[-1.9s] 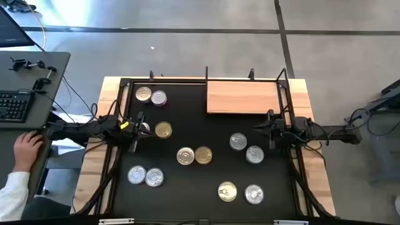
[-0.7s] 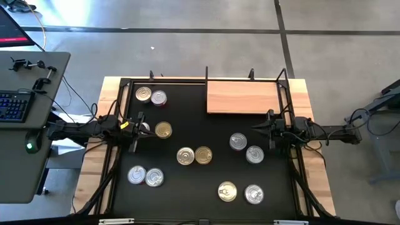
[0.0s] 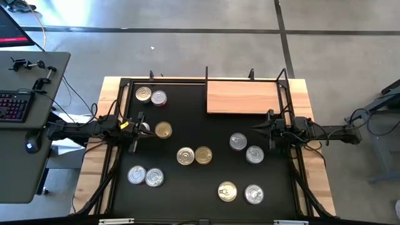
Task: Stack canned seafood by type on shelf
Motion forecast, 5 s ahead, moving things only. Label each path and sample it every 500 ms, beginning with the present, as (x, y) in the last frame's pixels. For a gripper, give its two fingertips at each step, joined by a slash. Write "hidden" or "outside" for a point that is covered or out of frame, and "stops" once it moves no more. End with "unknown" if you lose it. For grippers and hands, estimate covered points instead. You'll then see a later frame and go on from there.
silver can with dark label: (238, 142) (238, 142) (238, 142) (238, 142) (238, 142) (238, 142) (237, 140) (233, 138) (224, 135) (216, 131) (214, 130)
left gripper: (156, 134)/(156, 136) (156, 134)/(156, 136) (156, 134)/(156, 135) (156, 133)/(156, 135) (156, 133)/(156, 134) (157, 130)/(157, 131) (158, 127)/(158, 128) (165, 127)/(165, 129) (181, 127)/(181, 132) (199, 125)/(199, 136) (211, 122)/(210, 138)
right gripper: (251, 127)/(251, 129) (251, 127)/(251, 129) (248, 128)/(248, 130) (242, 130)/(242, 133) (237, 132)/(237, 135) (233, 134)/(232, 145) (233, 134)/(230, 149) (230, 132)/(227, 146) (222, 128)/(219, 142) (215, 123)/(211, 139) (213, 122)/(209, 137)

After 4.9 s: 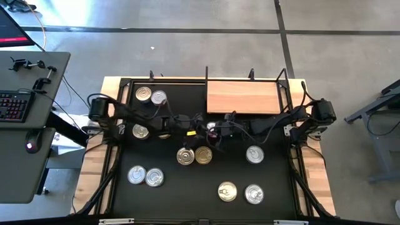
silver can with dark label: (214, 130) (213, 130) (213, 130) (212, 129) (215, 128) (221, 123) (220, 105) (219, 99) (219, 98) (218, 92) (218, 89)
left gripper: (210, 122)/(209, 137) (215, 121)/(213, 139) (215, 122)/(213, 138) (214, 122)/(211, 137) (212, 121)/(210, 138) (206, 119)/(204, 137) (187, 117)/(186, 134) (179, 117)/(177, 133) stops
right gripper: (213, 122)/(209, 137) (213, 122)/(209, 137) (212, 122)/(209, 137) (209, 121)/(208, 136) (212, 121)/(211, 136) (218, 116)/(216, 131) (218, 98)/(217, 113) (217, 92)/(217, 106) (220, 90)/(216, 105) (220, 85)/(215, 99) (220, 82)/(213, 97)

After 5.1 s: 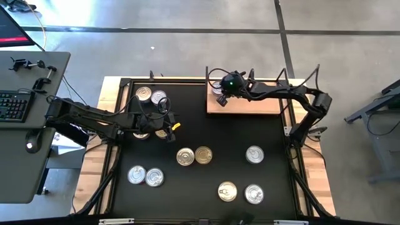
pale gold can with blue label: (185, 156) (185, 156) (185, 156) (185, 156) (185, 156) (185, 156) (186, 156) (184, 155) (180, 152) (177, 152) (179, 156)
gold pull-tab can: (203, 155) (203, 155) (203, 155) (203, 155) (203, 155) (204, 155) (205, 155) (205, 155) (204, 152) (204, 148) (204, 147)
left gripper: (179, 114)/(177, 131) (179, 118)/(177, 133) (183, 132)/(181, 145) (188, 151)/(185, 163) (190, 153)/(188, 167) (191, 151)/(189, 166) (191, 149)/(189, 165) (188, 148)/(185, 162) (183, 145)/(180, 159) (180, 144)/(178, 159) (183, 148)/(180, 162)
right gripper: (220, 81)/(213, 97) (213, 114)/(210, 131) (218, 143)/(215, 159) (229, 158)/(226, 174) (223, 163)/(220, 178) (215, 161)/(212, 175) (207, 156)/(206, 171) (196, 152)/(196, 166) (187, 148)/(187, 162) (180, 148)/(182, 161) (186, 151)/(187, 165)

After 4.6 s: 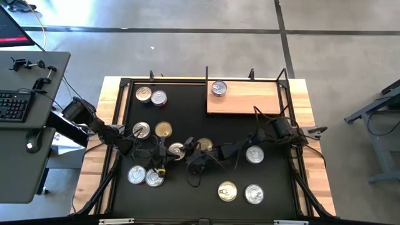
pale gold can with blue label: (177, 152) (179, 156) (182, 161) (183, 164) (183, 163) (183, 163) (187, 161) (191, 159) (195, 161) (196, 163) (227, 134)
left gripper: (180, 144)/(177, 159) (184, 149)/(181, 163) (187, 154)/(184, 168) (189, 157)/(186, 171) (189, 157)/(186, 171) (188, 156)/(186, 171) (192, 155)/(190, 169) (196, 153)/(194, 167) (199, 154)/(196, 168) (199, 154)/(195, 173) (188, 158)/(186, 174)
right gripper: (179, 148)/(181, 161) (188, 152)/(188, 166) (197, 156)/(196, 171) (202, 159)/(200, 175) (201, 160)/(199, 176) (201, 160)/(199, 177) (199, 160)/(198, 175) (196, 158)/(196, 172) (194, 157)/(193, 169) (194, 157)/(193, 170) (226, 127)/(222, 141)

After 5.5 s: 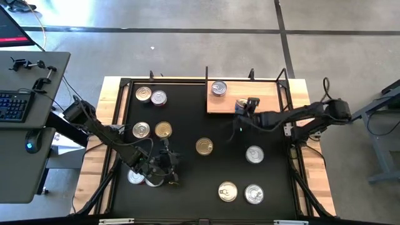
pale gold can with blue label: (242, 107) (241, 102) (240, 102) (241, 100) (240, 95) (240, 94) (239, 91) (243, 91) stops
left gripper: (182, 154)/(182, 171) (182, 155)/(182, 172) (182, 155)/(182, 172) (183, 155)/(183, 172) (184, 156)/(183, 172) (185, 156)/(183, 172) (186, 156)/(184, 172) (186, 156)/(184, 172) (187, 157)/(185, 173) (193, 151)/(193, 163) (201, 143)/(203, 150)
right gripper: (241, 100)/(236, 114) (239, 95)/(234, 109) (239, 94)/(234, 109) (242, 93)/(236, 107) (242, 88)/(236, 102) (242, 86)/(236, 101) (241, 84)/(235, 98) (245, 83)/(238, 99) (233, 120)/(230, 137) (231, 143)/(229, 160) (233, 160)/(230, 177)

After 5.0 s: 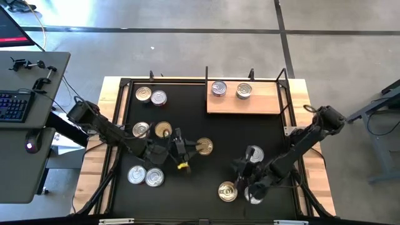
left gripper: (201, 143)/(203, 150) (191, 122)/(194, 131) (186, 102)/(189, 115) (185, 111)/(187, 124) (185, 114)/(187, 129) (189, 119)/(191, 134) (196, 127)/(195, 143) (203, 135)/(199, 151) (208, 139)/(204, 155) (211, 140)/(209, 156) (212, 141)/(209, 157)
right gripper: (233, 160)/(230, 177) (236, 141)/(230, 151) (229, 134)/(227, 149) (228, 126)/(227, 140) (234, 120)/(232, 134) (236, 126)/(233, 138) (232, 137)/(229, 148) (228, 148)/(224, 158) (224, 154)/(220, 164) (219, 150)/(218, 161) (214, 144)/(214, 157)

